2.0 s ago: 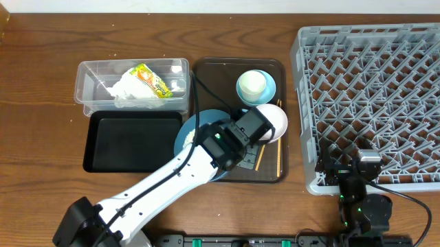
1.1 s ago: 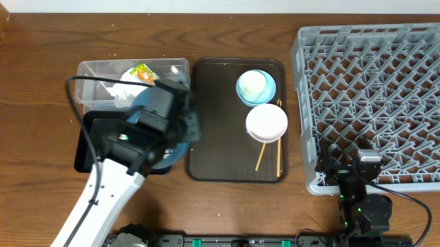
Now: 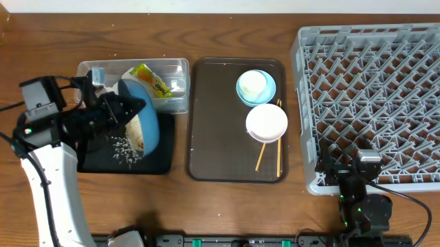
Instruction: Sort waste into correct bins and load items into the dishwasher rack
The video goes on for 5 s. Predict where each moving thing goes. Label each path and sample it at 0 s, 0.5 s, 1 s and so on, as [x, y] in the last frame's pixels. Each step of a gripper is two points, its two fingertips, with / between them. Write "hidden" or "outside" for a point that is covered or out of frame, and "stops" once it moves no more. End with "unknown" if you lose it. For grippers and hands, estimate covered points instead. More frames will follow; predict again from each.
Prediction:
large blue plate: [140, 117] [129, 113] [123, 110] [119, 110] [116, 111] [120, 113] [138, 119] [166, 128] [194, 137] [211, 137] [216, 135]
pile of rice: [133, 137] [127, 142] stops
robot's left gripper: [140, 101]/[140, 101] [121, 95]/[121, 95] [111, 94]/[111, 94] [101, 93]/[101, 93] [98, 96]/[98, 95] [101, 97]/[101, 97] [135, 98]/[136, 97] [196, 123]/[197, 123] [243, 147]/[243, 147] [247, 147]/[248, 147] [252, 142]/[253, 142]

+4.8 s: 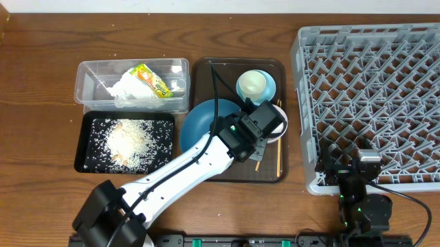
large blue plate: [215, 134] [217, 136] [217, 142] stops
robot's left gripper: [252, 142]/[253, 142] [251, 143]/[252, 144] [245, 144]/[257, 148] [232, 136]/[245, 140] [180, 136]/[185, 136] [169, 141]/[175, 141] [172, 146]/[178, 146] [172, 147]/[178, 147] [170, 147]/[176, 147] [171, 147]/[175, 147] [175, 148]/[177, 148]

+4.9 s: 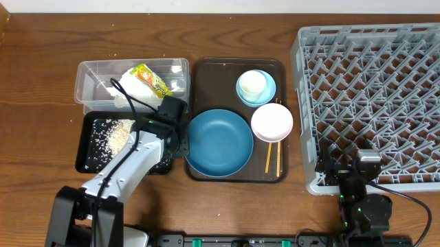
robot's left gripper: [174, 148]/[177, 148] [175, 150]/[178, 150] [175, 150]/[182, 150] [169, 133]/[179, 133] [187, 139]/[197, 137] [187, 150]/[198, 148] [191, 137]/[201, 135] [204, 106]/[214, 104] [227, 112]/[238, 111] [223, 134]/[232, 135] [226, 146]/[229, 147]

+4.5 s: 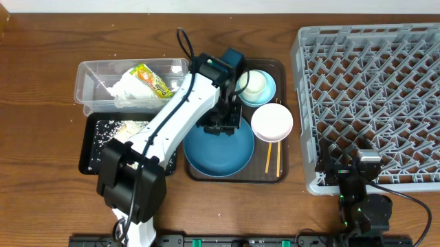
robot's left gripper: [223, 134]/[232, 135] [226, 146]/[229, 147] [210, 125]/[211, 125] [166, 118]/[171, 117] [128, 111]/[150, 103] [88, 117]/[120, 99] stops
robot's right gripper: [324, 140]/[362, 140] [324, 140]/[362, 140] [324, 139]/[359, 141] [320, 141]/[353, 141] [313, 100]/[341, 99] [246, 113]/[263, 108] [233, 93]/[246, 88] [235, 94]/[242, 91] [238, 94]/[245, 90] [241, 92]/[242, 92] [250, 87]/[250, 87]

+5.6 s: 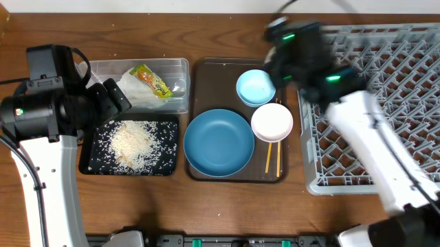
white cup: [278, 59] [305, 62] [299, 70] [304, 64] [313, 73] [321, 80] stops
robot's right gripper: [278, 58]/[278, 58] [309, 60]/[309, 60] [305, 68]/[305, 68] [311, 74]/[311, 74] [326, 85]/[326, 85] [335, 93]/[337, 94] [330, 82]/[339, 81] [274, 108]/[284, 106] [250, 124]/[256, 122] [253, 119]/[258, 118] [252, 124]/[257, 123]

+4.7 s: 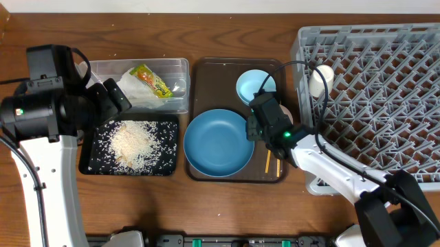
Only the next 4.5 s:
pale pink bowl: [273, 123] [276, 121] [271, 112] [307, 104] [310, 106] [316, 105] [325, 106] [326, 103] [325, 106] [329, 110]
robot's right gripper: [252, 120]/[258, 120] [254, 122]/[256, 122] [256, 110]/[256, 110] [299, 104]/[299, 104] [313, 104]/[313, 104] [321, 103]/[321, 103] [329, 103]/[329, 103] [333, 101]/[333, 101] [331, 103]/[331, 103] [339, 103]/[339, 103]

